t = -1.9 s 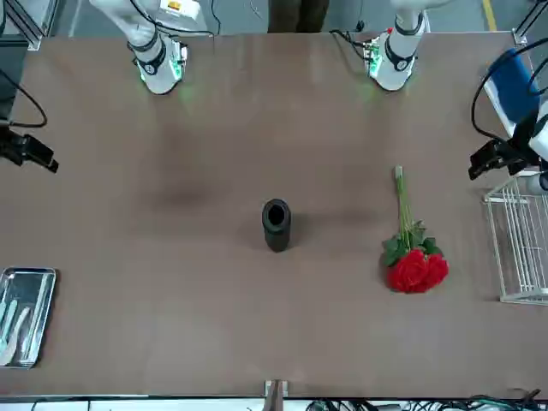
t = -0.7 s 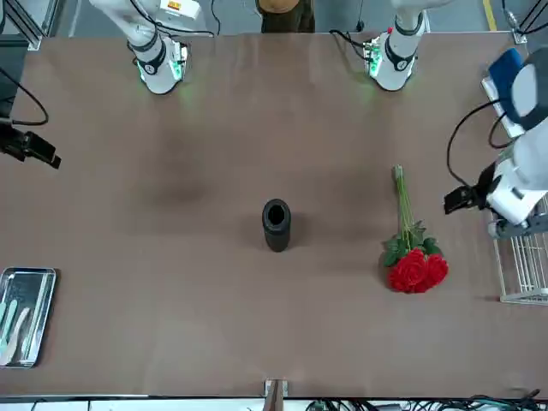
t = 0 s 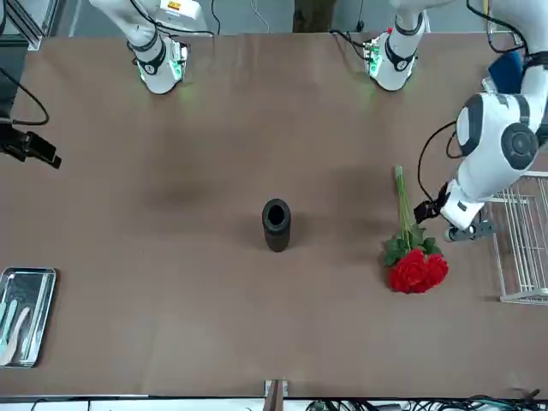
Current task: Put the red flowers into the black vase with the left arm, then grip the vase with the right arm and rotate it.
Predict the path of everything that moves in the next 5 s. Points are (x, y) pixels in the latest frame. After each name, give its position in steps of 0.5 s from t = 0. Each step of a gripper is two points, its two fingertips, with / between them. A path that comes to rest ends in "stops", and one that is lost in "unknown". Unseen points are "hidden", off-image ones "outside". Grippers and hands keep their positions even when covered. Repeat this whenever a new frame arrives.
red rose bouquet: (414, 245) (414, 245) (414, 245) (414, 245) (415, 245) (418, 246) (426, 251) (433, 252) (440, 249) (447, 247) (446, 205)
right gripper: (417, 222)/(416, 210) (406, 217)/(405, 206) (403, 220)/(404, 210) (401, 224)/(402, 213) (401, 225)/(404, 216) (402, 226)/(405, 220) (406, 228)/(408, 222) (405, 230)/(408, 224) (399, 231)/(402, 225) (393, 233)/(396, 226) (393, 222)/(396, 215)

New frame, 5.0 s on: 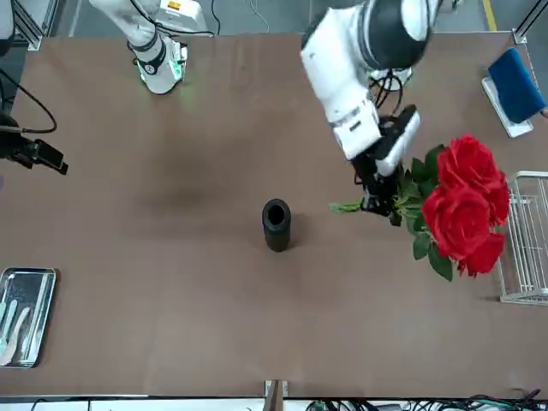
red rose bouquet: (446, 205) (401, 183) (361, 173) (322, 158) (308, 150) (303, 151) (299, 161) (295, 171) (297, 172) (299, 171) (301, 170)
right gripper: (393, 222)/(396, 215) (363, 219)/(366, 213) (333, 216)/(337, 210) (302, 202)/(306, 197) (292, 194)/(296, 189) (287, 191)/(292, 187) (283, 195)/(288, 191) (279, 198)/(284, 195) (281, 199)/(286, 196) (284, 200)/(289, 197) (287, 201)/(292, 198)

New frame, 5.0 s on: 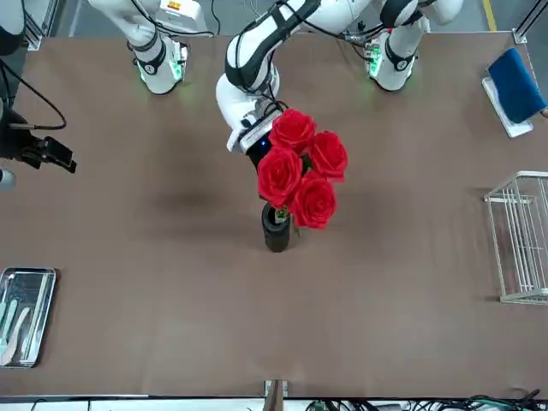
red rose bouquet: (301, 170) (298, 166) (294, 162) (290, 157) (285, 153) (286, 150) (289, 150) (291, 154) (293, 162) (293, 174) (294, 188)
right gripper: (287, 201)/(292, 198) (285, 199)/(290, 196) (283, 198)/(288, 194) (280, 196)/(285, 192) (277, 193)/(282, 189) (276, 191)/(281, 188) (276, 191)/(282, 188) (278, 195)/(283, 192) (279, 201)/(284, 198) (280, 208)/(285, 205) (279, 216)/(284, 213)

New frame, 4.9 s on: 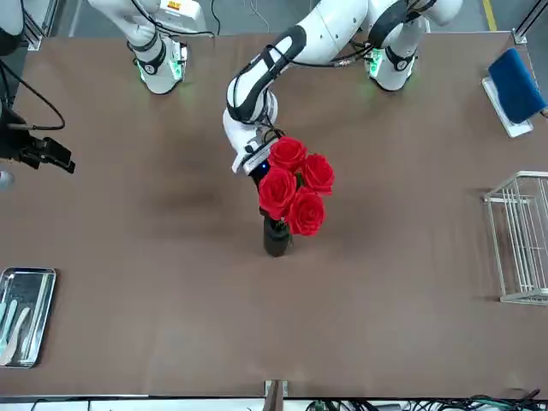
red rose bouquet: (295, 188) (289, 184) (290, 188) (290, 192) (280, 200) (276, 221) stops
left gripper: (74, 171)/(69, 157) (72, 171)/(68, 157) (72, 171)/(67, 156) (71, 170)/(67, 156) (71, 170)/(67, 156) (70, 170)/(66, 156) (69, 170)/(65, 156) (70, 170)/(65, 156) (77, 172)/(73, 158) (98, 180)/(94, 164) (147, 195)/(142, 181)
right gripper: (280, 217)/(285, 213) (276, 213)/(281, 210) (272, 215)/(285, 208) (269, 216)/(289, 206) (261, 213)/(290, 199) (259, 210)/(289, 197) (255, 203)/(285, 188) (249, 176)/(278, 159) (258, 145)/(286, 123) (297, 140)/(325, 109) (395, 179)/(409, 146)

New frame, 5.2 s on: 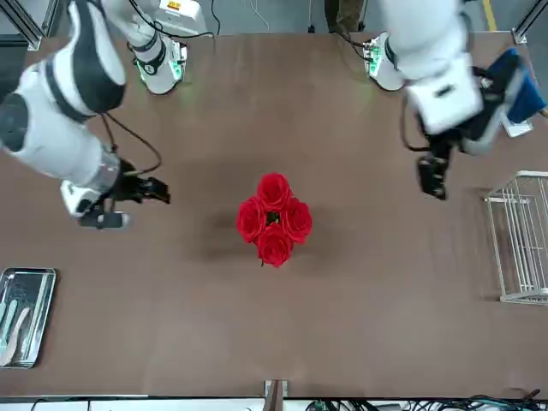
red rose bouquet: (274, 220) (274, 220) (274, 220) (274, 220) (275, 220) (278, 219) (279, 218) (278, 214) (268, 212) (266, 203) (259, 185)
black vase: hidden hidden hidden hidden hidden hidden hidden hidden (289, 231) (272, 227) (253, 223)
left gripper: (169, 201)/(164, 187) (225, 203)/(223, 189) (251, 213)/(246, 198) (265, 219)/(258, 198) (272, 227)/(269, 204) (277, 229)/(276, 208) (279, 230)/(279, 211) (280, 228)/(280, 210) (279, 229)/(282, 212) (266, 225)/(273, 209) (244, 218)/(263, 210)
right gripper: (443, 199)/(447, 167) (511, 189)/(522, 158) (499, 168)/(503, 151) (476, 157)/(477, 138) (467, 162)/(469, 141) (465, 161)/(466, 140) (471, 158)/(471, 137) stops

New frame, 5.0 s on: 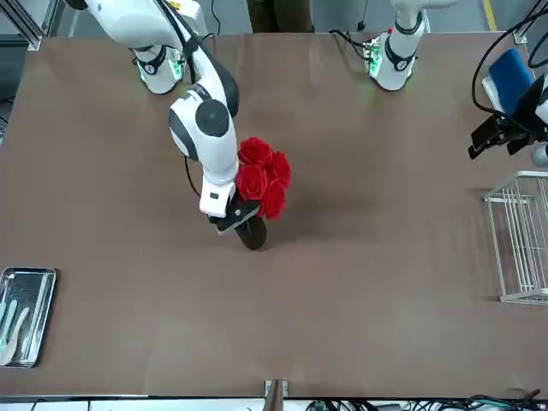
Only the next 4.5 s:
red rose bouquet: (259, 185) (259, 175) (262, 180) (264, 182) (265, 185) (265, 185) (265, 188) (262, 192) (259, 196) (256, 199)
black vase: (253, 223) (254, 220) (259, 223) (253, 231) (251, 234) (251, 234) (251, 235) (250, 236) stops
left gripper: (244, 218)/(263, 210) (242, 212)/(265, 209) (247, 217)/(269, 213) (242, 218)/(268, 217) (240, 218)/(268, 218) (238, 221)/(267, 216) (237, 227)/(265, 215) (237, 233)/(261, 214) (236, 239)/(256, 214) (235, 241)/(253, 214)

